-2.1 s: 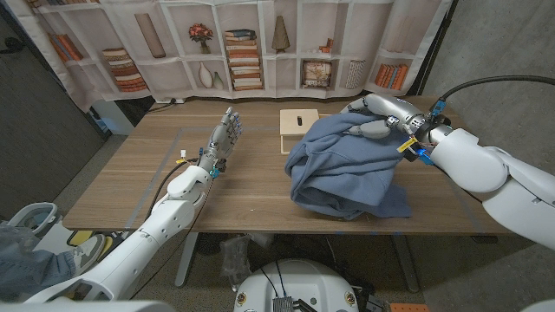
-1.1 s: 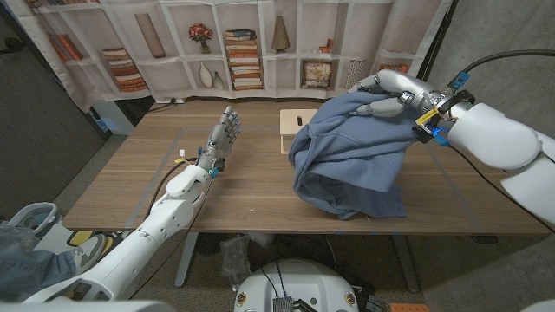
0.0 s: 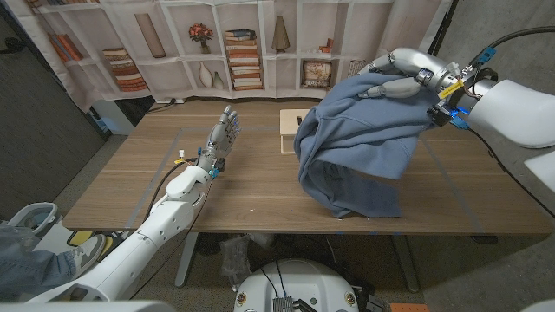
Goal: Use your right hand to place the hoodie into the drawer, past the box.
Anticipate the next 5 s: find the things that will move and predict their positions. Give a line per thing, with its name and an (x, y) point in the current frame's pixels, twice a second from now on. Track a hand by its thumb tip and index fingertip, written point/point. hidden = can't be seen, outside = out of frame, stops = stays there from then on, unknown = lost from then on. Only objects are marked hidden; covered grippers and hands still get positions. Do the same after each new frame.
blue hoodie: (360, 142) (362, 137) (360, 132) (357, 127) (353, 121) (349, 114) (344, 108) (338, 106) (330, 105) (322, 106) (317, 106)
left robot hand: (229, 106)/(235, 112) (229, 106)/(234, 111) (228, 106)/(234, 111) (227, 106)/(233, 112) (226, 107)/(233, 112) (226, 107)/(232, 113) (226, 109)/(232, 114) (225, 111)/(231, 117) (223, 114)/(229, 119) (220, 117)/(226, 122) (217, 118)/(223, 123)
right robot hand: (359, 95)/(356, 75) (362, 89)/(359, 68) (357, 83)/(354, 63) (352, 78)/(348, 57) (350, 70)/(345, 49) (347, 61)/(342, 40) (342, 55)/(337, 34) (334, 53)/(331, 32) (327, 52)/(324, 31) (321, 51)/(319, 30) (318, 49)/(316, 30)

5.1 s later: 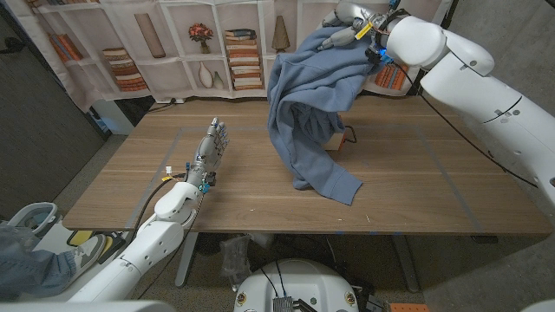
blue hoodie: (316, 107) (312, 110) (309, 115) (306, 121) (303, 127) (300, 131) (297, 135) (296, 138) (295, 140) (293, 140) (291, 141)
right robot hand: (317, 49)/(316, 29) (316, 52)/(315, 35) (315, 59)/(314, 43) (314, 68)/(312, 52) (310, 78)/(310, 64) (307, 83)/(304, 69) (303, 90)/(301, 77) (300, 96)/(297, 83) (298, 99)/(295, 87) (296, 102)/(294, 89) (293, 103)/(292, 90)

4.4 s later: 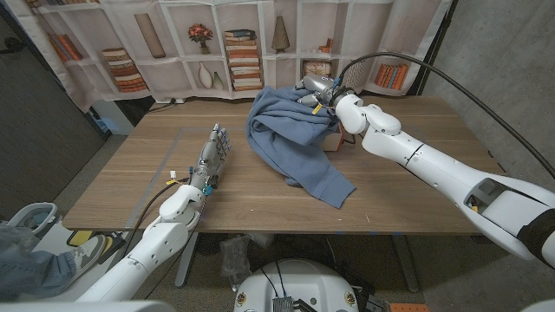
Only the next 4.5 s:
right robot hand: (297, 101)/(294, 89) (294, 103)/(293, 90) (291, 104)/(291, 91) (289, 104)/(291, 88) (287, 105)/(291, 86) (285, 105)/(290, 84) (282, 103)/(290, 83) (277, 96)/(291, 82) (277, 90)/(291, 78) (276, 84)/(290, 74)

